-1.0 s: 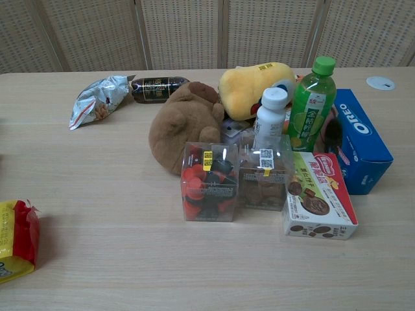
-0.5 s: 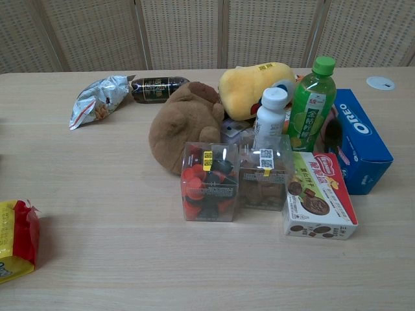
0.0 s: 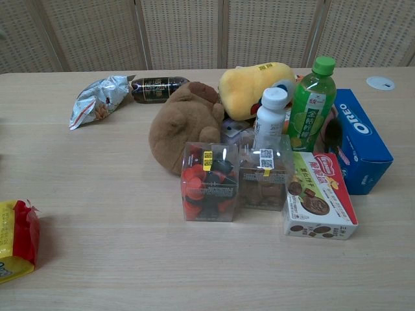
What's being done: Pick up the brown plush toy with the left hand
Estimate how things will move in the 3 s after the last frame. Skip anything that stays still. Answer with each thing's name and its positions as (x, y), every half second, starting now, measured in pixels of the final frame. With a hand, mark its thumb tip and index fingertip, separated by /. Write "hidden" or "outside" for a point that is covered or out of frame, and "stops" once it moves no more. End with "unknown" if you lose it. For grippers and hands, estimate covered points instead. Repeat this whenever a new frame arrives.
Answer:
brown plush toy: (186, 128) (186, 128) (187, 128) (185, 125) (176, 120) (148, 78) (111, 22)
left robot hand: outside (69, 121)/(123, 65) (134, 133)/(175, 75) (151, 139)/(189, 88) (143, 129)/(174, 88) (113, 89)/(140, 46) outside

